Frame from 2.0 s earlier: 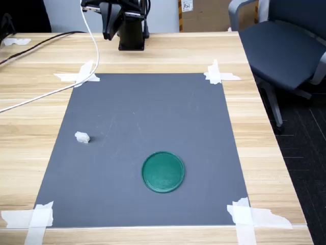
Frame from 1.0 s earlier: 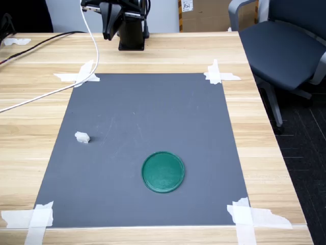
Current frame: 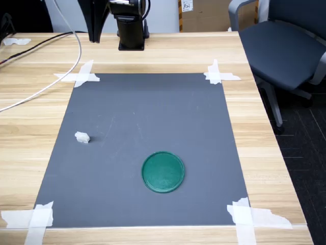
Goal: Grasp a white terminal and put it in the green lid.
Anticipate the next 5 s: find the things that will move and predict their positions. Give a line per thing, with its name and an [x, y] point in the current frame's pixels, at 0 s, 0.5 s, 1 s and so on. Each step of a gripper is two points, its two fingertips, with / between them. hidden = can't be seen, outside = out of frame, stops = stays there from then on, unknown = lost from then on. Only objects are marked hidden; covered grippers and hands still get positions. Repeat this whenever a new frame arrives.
gripper: [96, 44]/[96, 44] [84, 62]/[84, 62] [56, 82]/[56, 82] [57, 88]/[57, 88] [74, 94]/[62, 100] [85, 110]/[54, 127] [99, 124]/[71, 142] [98, 130]/[70, 149] [95, 130]/[68, 149] [93, 130]/[76, 143] [84, 132]/[80, 135]

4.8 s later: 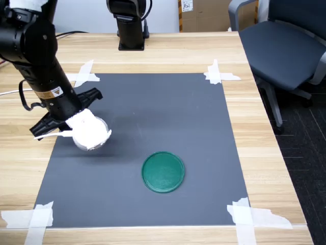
white terminal: hidden [103, 122] [126, 136] [148, 151] [160, 162] [161, 165] stops
gripper: [88, 134]/[81, 139] [101, 121]/[97, 123] [145, 119]/[141, 122] [153, 146]/[149, 150] [157, 159]/[153, 163] [170, 155]/[153, 172] [170, 142]/[149, 161] [161, 81]/[139, 88] [124, 15]/[123, 15] [131, 21]/[131, 21] [117, 27]/[117, 27]

